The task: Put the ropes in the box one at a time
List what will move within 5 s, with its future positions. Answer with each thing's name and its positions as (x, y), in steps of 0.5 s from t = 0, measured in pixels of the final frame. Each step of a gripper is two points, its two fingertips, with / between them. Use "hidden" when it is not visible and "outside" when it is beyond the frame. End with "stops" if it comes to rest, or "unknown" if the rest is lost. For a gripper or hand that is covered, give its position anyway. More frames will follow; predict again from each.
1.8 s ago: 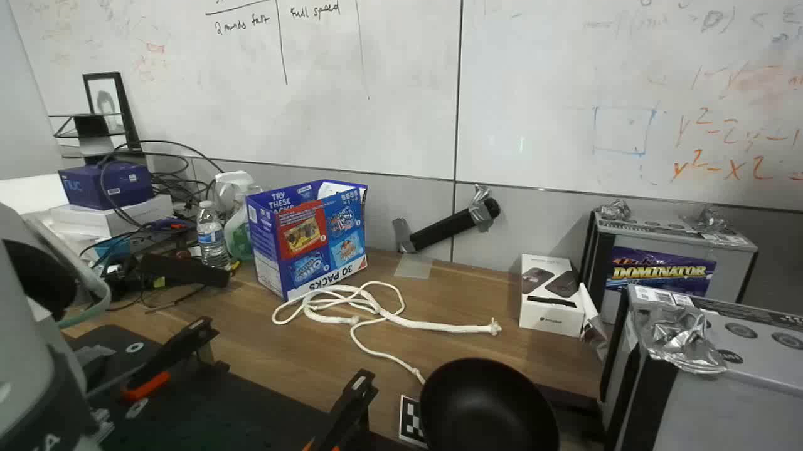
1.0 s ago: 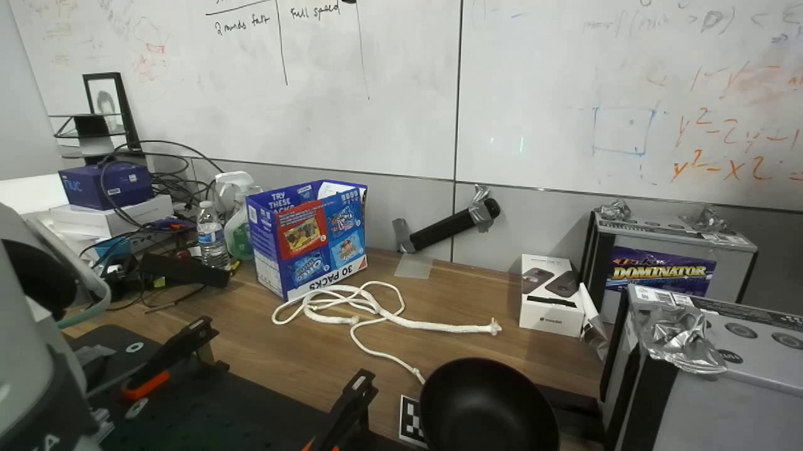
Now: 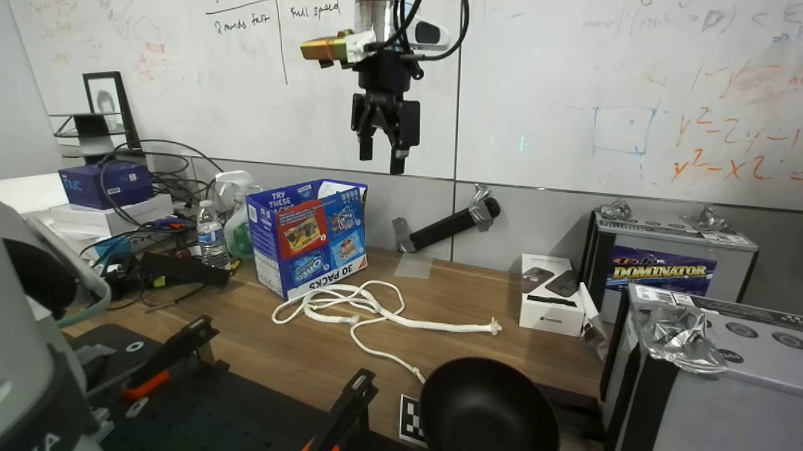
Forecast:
gripper: (398, 175)/(368, 164) (381, 219)/(372, 203) (369, 244)/(367, 227) (351, 269)/(347, 249) (344, 285)/(338, 264) (344, 298)/(337, 276) (345, 305)/(338, 282) (348, 311)/(340, 288) (349, 313)/(341, 290) (349, 314)/(339, 292) (351, 317)/(339, 296)

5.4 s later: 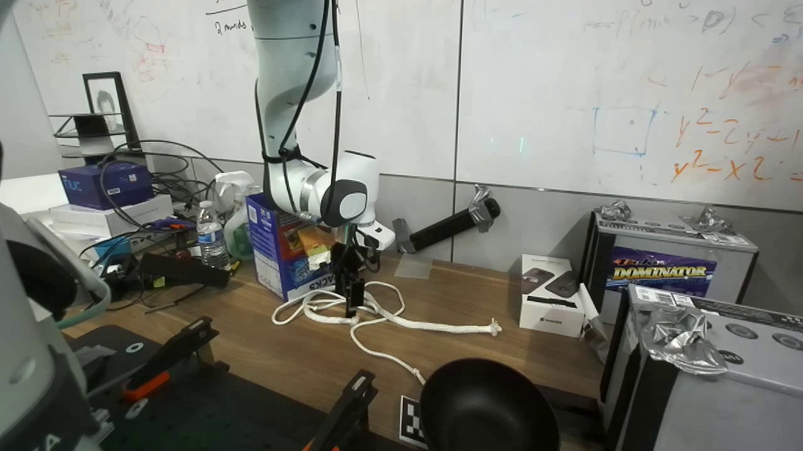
thin white rope: (350, 316) (350, 316) (350, 315) (354, 311) (360, 275) (368, 223) (350, 176) (330, 159) (312, 179) (307, 196) (308, 208)
gripper: (350, 318)/(339, 297) (349, 313)/(342, 300) (346, 307)/(344, 304) (351, 303)/(349, 301) (366, 255)/(364, 253) (365, 167)/(362, 166) (342, 111)/(338, 110) (318, 102)/(314, 101) (294, 131)/(290, 130) (286, 160)/(282, 159) (286, 177)/(282, 176)

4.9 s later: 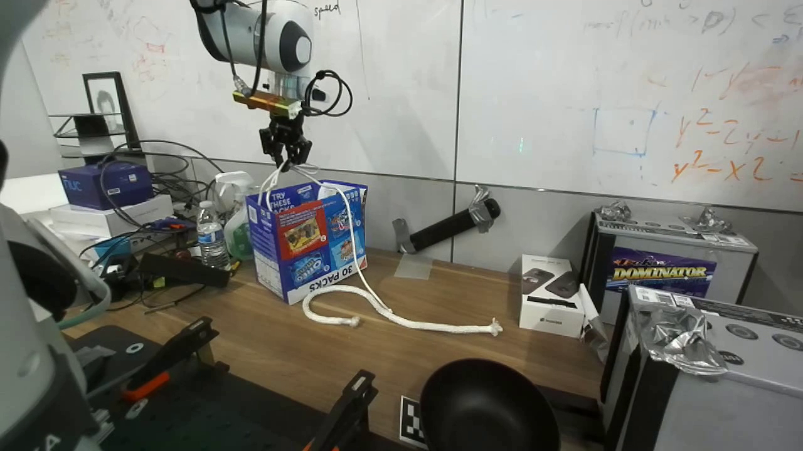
thin white rope: (307, 207) (319, 218) (336, 234) stops
gripper: (286, 174)/(282, 173) (287, 180)/(283, 179) (300, 182)/(280, 175) (328, 181)/(301, 171) (343, 188)/(322, 179) (338, 204)/(329, 194) (351, 226)/(357, 214) (365, 254)/(379, 241) (369, 281)/(387, 267) (362, 301)/(381, 286) (361, 311)/(381, 295)

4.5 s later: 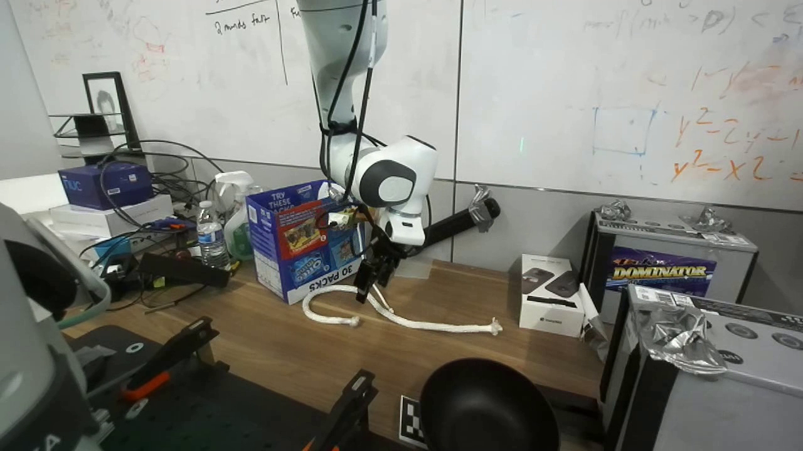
gripper: (362, 302)/(381, 287) (361, 311)/(382, 296) (363, 313)/(386, 298) (364, 316)/(387, 301) (363, 318)/(386, 303) (363, 318)/(386, 304) (364, 319)/(386, 303) stops

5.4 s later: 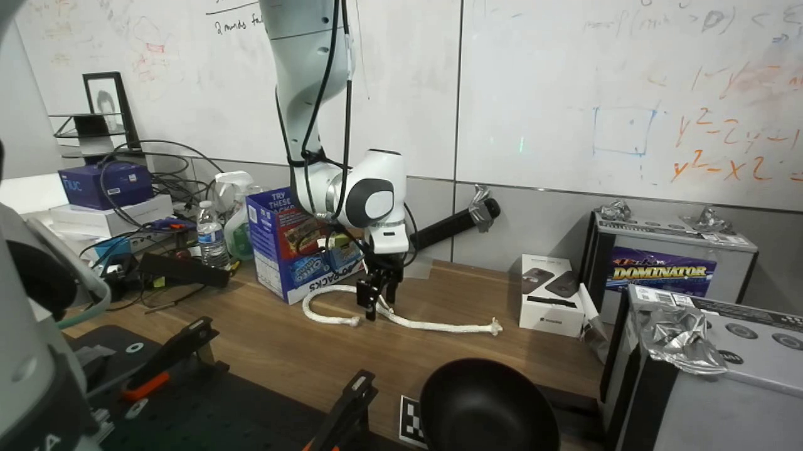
thin white rope: (336, 234) (336, 234) (337, 231) (339, 227) (347, 206) (333, 176) (322, 161) (316, 155) (307, 163) (289, 171) (276, 180)
thick white rope: (389, 314) (390, 312) (387, 299) (384, 285) (382, 212) (352, 144) (333, 117) (323, 109) (311, 122) (288, 134) (274, 148)
gripper: (371, 319)/(389, 303) (378, 313)/(384, 307) (382, 310)/(384, 307) (389, 264)/(391, 262) (381, 178)/(382, 176) (349, 91)/(349, 89) (329, 64)/(329, 62) (323, 56)/(322, 54) (313, 71)/(313, 69) (290, 86)/(289, 84) (275, 104)/(274, 102)

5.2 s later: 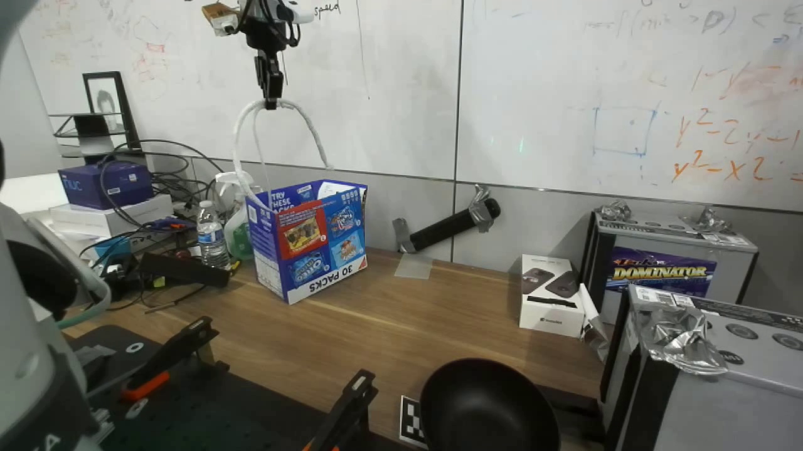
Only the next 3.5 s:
thin white rope: (272, 183) (268, 189) (275, 197) (285, 202) hidden hidden hidden hidden
thick white rope: (271, 154) (267, 164) (280, 178) (293, 195) hidden hidden hidden hidden
gripper: (272, 111)/(270, 109) (268, 124)/(266, 122) (282, 142)/(280, 140) (299, 153)/(297, 152) (302, 154)/(296, 148) (303, 145)/(282, 141) (295, 112)/(263, 117) (281, 76)/(240, 86)

